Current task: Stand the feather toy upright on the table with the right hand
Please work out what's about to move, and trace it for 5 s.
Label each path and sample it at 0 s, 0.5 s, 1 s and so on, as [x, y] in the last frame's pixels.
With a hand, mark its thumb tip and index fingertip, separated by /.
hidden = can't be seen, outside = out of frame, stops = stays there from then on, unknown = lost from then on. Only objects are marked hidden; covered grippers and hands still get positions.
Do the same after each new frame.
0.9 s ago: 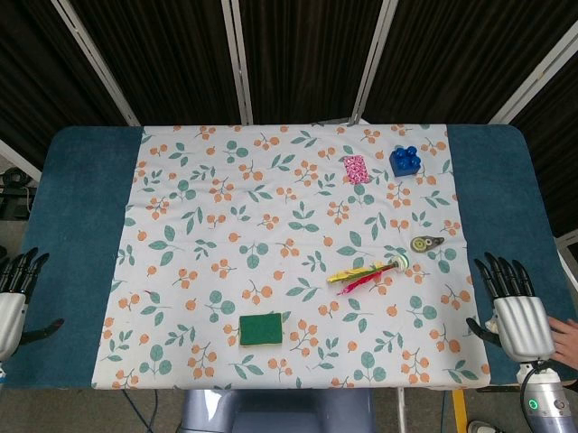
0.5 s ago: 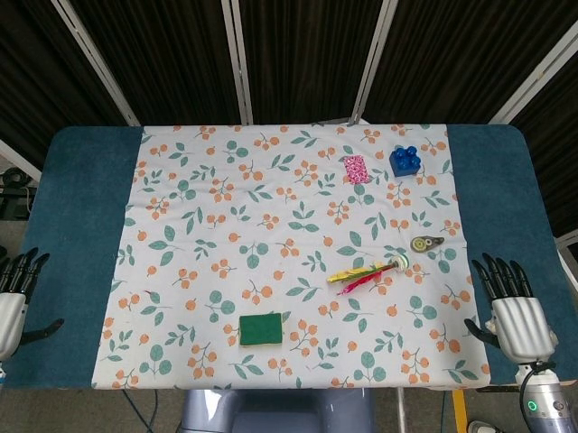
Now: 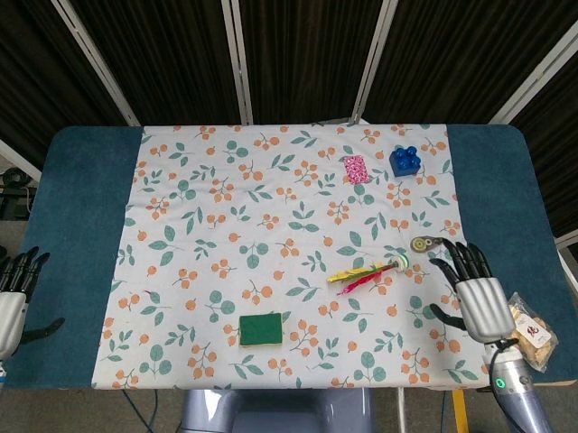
colorful feather toy: [369, 273] [369, 273] [369, 273] [369, 274] [370, 275] [367, 275] [362, 271] [389, 257] [409, 250] [416, 254] [415, 256]
right robot hand: [431, 305]/[430, 261] [378, 292]/[375, 264] [365, 289]/[363, 266] [360, 288]/[359, 270] [360, 283]/[359, 272] [356, 279]/[357, 272] [353, 270]/[355, 263] [390, 258]/[395, 249] [417, 253]/[423, 242] [425, 255]/[429, 244] [430, 251]/[459, 219]

